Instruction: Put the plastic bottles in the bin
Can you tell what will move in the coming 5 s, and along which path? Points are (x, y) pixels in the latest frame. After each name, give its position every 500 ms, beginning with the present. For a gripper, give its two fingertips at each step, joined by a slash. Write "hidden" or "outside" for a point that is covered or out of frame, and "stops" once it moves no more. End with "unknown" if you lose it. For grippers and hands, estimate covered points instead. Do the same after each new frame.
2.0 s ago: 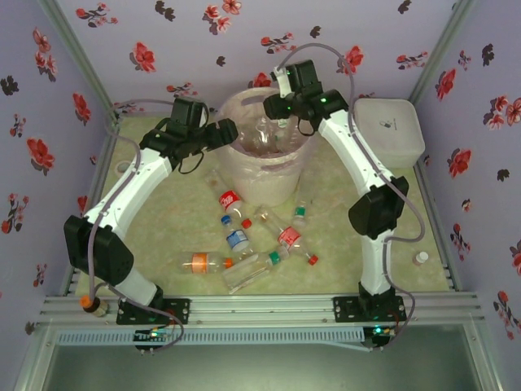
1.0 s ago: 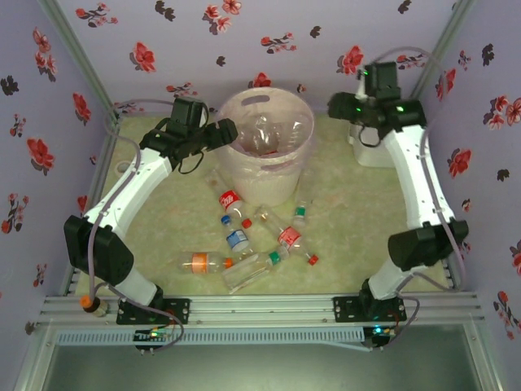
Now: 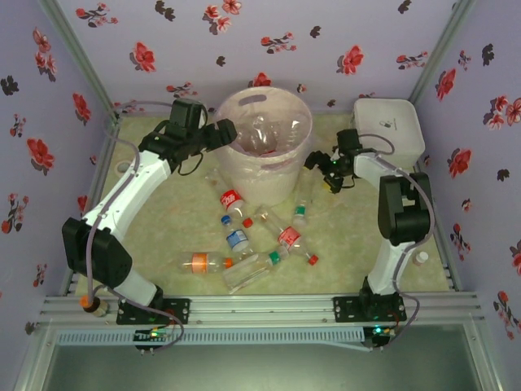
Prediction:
clear square bottle with green neck band: (304, 196) (308, 199) (309, 204) (308, 209) (305, 207) (306, 207) (311, 200) (335, 200) (346, 124) (334, 99) (307, 111)
robot's right gripper: (304, 168)/(321, 185) (317, 180)/(331, 194) (320, 186)/(337, 206) (330, 200)/(346, 223) (325, 189)/(332, 216) (325, 190)/(330, 214) (337, 185)/(342, 202) (363, 181)/(370, 198) (411, 79)/(429, 95) (290, 47)/(314, 45) (260, 87)/(279, 80)

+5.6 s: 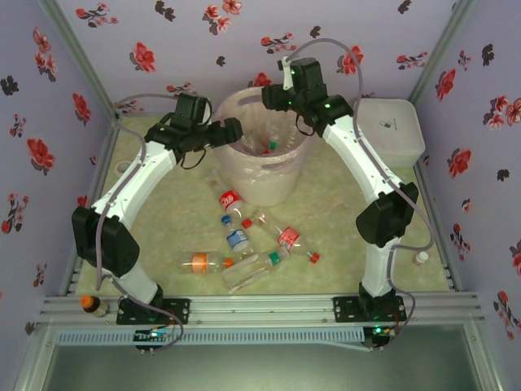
clear square bottle with green neck band: (275, 124) (275, 121) (275, 118) (278, 121) (281, 129) (277, 131) (266, 135) stops
robot's left gripper: (212, 139)/(238, 131) (213, 138)/(238, 130) (213, 138)/(238, 130) (214, 138)/(239, 130) (215, 131)/(240, 123) (218, 127)/(243, 120) (211, 102)/(239, 97) (163, 148)/(190, 136) (181, 199)/(202, 180) (189, 193)/(207, 173) (191, 182)/(208, 162)
robot's right gripper: (267, 95)/(286, 92) (269, 105)/(300, 100) (289, 76)/(305, 76) (278, 79)/(283, 79) (286, 95)/(289, 95) (268, 99)/(278, 100) (270, 86)/(287, 88) (318, 118)/(339, 120) (304, 217)/(331, 211) (276, 229)/(300, 221) (279, 233)/(295, 228)

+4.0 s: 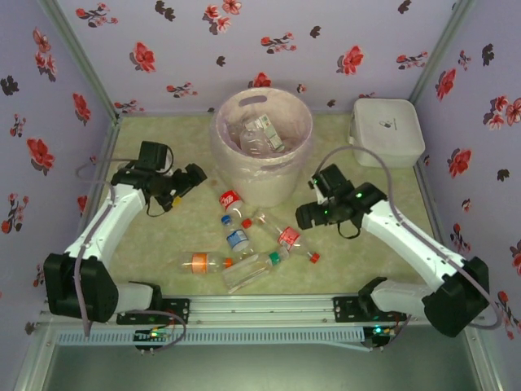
cola bottle with pale red label: (285, 235) (285, 233) (288, 229) (303, 204) (307, 136) (291, 81) (275, 94) (276, 113) (278, 114) (279, 112) (283, 103)
robot's left gripper: (181, 199)/(202, 180) (189, 193)/(207, 173) (191, 182)/(208, 162) (168, 140)/(184, 118) (190, 82)/(208, 66) (195, 121)/(217, 106) (195, 140)/(217, 129) (196, 139)/(219, 129) (198, 139)/(222, 131) stops
robot's right gripper: (304, 218)/(330, 211) (275, 229)/(300, 221) (280, 233)/(295, 228) (296, 211)/(309, 206) (297, 133)/(310, 129) (282, 75)/(297, 75) (266, 91)/(282, 89) (273, 79)/(298, 74) (246, 71)/(277, 63) (260, 80)/(275, 75) (281, 44)/(294, 41)

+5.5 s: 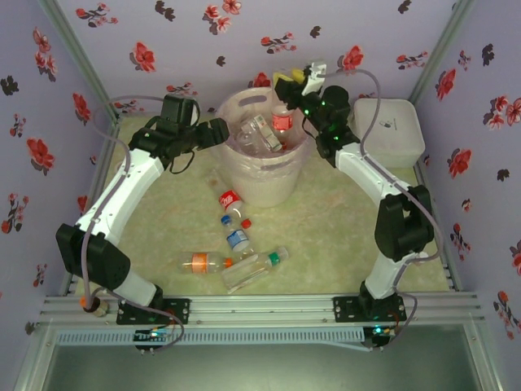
clear square bottle with green neck band: (263, 134) (263, 135) (264, 136) (264, 136) (268, 141) (274, 147) stops
cola bottle with pale red label: (282, 113) (277, 116) (274, 118) (274, 118) (280, 126) (287, 134) stops
cola bottle with bright red label: (227, 197) (227, 197) (227, 197) (227, 197) (227, 197) (227, 197) (227, 197) (227, 197) (224, 193) (208, 170) (191, 148)
white bin with plastic liner: (265, 147) (265, 147) (264, 148) (263, 148) (268, 151) (274, 156) stops
robot's left gripper: (199, 139)/(223, 131) (201, 138)/(224, 131) (200, 135)/(224, 127) (219, 71)/(227, 69) (250, 92)/(253, 92) (255, 114)/(260, 115) (240, 91)/(269, 96) (179, 158)/(208, 148) (209, 206)/(227, 185) (223, 211)/(237, 196) (215, 195)/(227, 185)
robot's right gripper: (278, 75)/(289, 72) (264, 99)/(291, 86) (287, 69)/(314, 62) (311, 104)/(336, 103) (314, 126)/(334, 129) (307, 123)/(322, 127) (305, 110)/(325, 115) (321, 98)/(349, 102) (345, 110)/(373, 121) (350, 106)/(379, 116) (348, 97)/(376, 107)

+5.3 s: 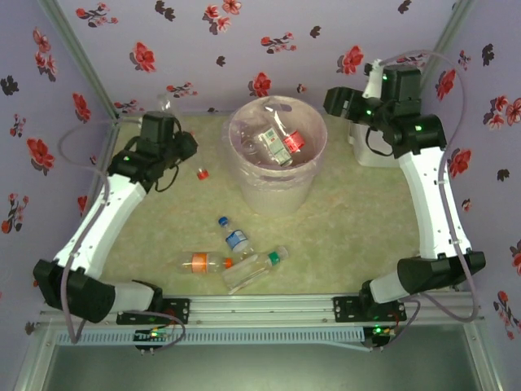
cola bottle with bright red label: (182, 134) (225, 108) (235, 110) (243, 117) (243, 120) (263, 97) (320, 81) (314, 121) (304, 136) (301, 134) (306, 138)
robot's left gripper: (185, 146)/(190, 143) (223, 121)/(226, 122) (234, 123)/(238, 125) (237, 129)/(242, 131) (238, 132)/(243, 134) (203, 119)/(234, 127) (198, 131)/(225, 129) (204, 133)/(229, 130) (206, 132)/(228, 128) stops
robot's right gripper: (329, 98)/(355, 104) (253, 79)/(276, 80) (255, 79)/(278, 79) (256, 73)/(276, 70) (246, 78)/(257, 79) (286, 47)/(293, 50) (337, 39)/(350, 40) (307, 83)/(321, 81) (289, 105)/(302, 102) (281, 103)/(293, 99) (274, 106)/(302, 96)

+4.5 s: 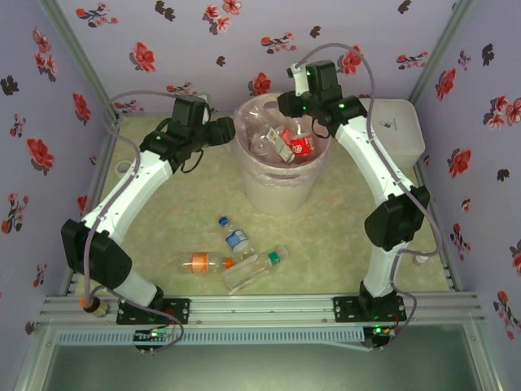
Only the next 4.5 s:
cola bottle with pale red label: (278, 131) (284, 129) (291, 128) stops
cola bottle with bright red label: (301, 134) (306, 138) (310, 145) (308, 151) stops
small blue-label bottle: (236, 239) (236, 239) (236, 239) (236, 239) (236, 239) (237, 238) (242, 233) (246, 230) (246, 230) (235, 222)
robot's left gripper: (208, 131)/(229, 127) (205, 130)/(228, 126) (191, 135)/(217, 131) (192, 176)/(215, 168) (208, 211)/(231, 196) (218, 242)/(241, 226) (231, 241)/(247, 229) (227, 218)/(241, 207) (237, 240)/(261, 227) (238, 240)/(251, 234)
robot's right gripper: (281, 103)/(293, 99) (274, 106)/(302, 96) (292, 110)/(308, 105) (292, 108)/(309, 108) (306, 90)/(335, 93) (322, 117)/(352, 121) (333, 120)/(363, 125) (337, 116)/(367, 122) stops

